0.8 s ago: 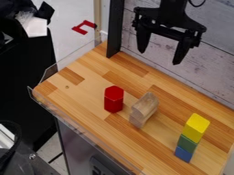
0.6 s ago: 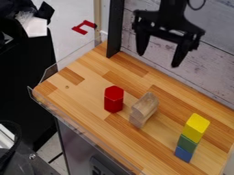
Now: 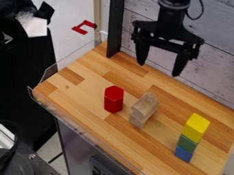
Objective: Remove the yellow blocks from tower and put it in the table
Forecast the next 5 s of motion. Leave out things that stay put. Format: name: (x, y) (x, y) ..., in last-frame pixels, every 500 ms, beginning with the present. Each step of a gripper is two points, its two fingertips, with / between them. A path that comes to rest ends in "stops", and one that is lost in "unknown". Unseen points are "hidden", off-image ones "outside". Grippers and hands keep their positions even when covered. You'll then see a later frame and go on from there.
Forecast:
yellow cube: (196, 128) (196, 128) (196, 128) (196, 128) (196, 128) (195, 128) (193, 127) (192, 110) (180, 103) (172, 107) (169, 113)
black robot gripper: (141, 65)/(175, 76) (160, 83)/(196, 98) (170, 94)/(206, 110) (181, 105)/(216, 123) (184, 116)/(218, 134) (179, 125)/(209, 141) (181, 126)/(203, 137) (180, 110)/(203, 120) (169, 104)/(191, 113) (162, 107)/(182, 116) (159, 112)/(179, 121)

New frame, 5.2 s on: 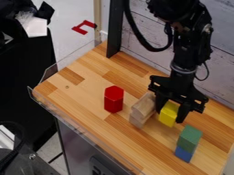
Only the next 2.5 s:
yellow cube: (169, 114) (174, 114) (180, 118) (184, 121) (186, 122) (186, 122)
black robot gripper: (159, 113)/(178, 123) (164, 113)/(184, 123) (171, 117)/(190, 126) (175, 120)/(194, 129) (173, 120)/(198, 131) (172, 102)/(203, 115)

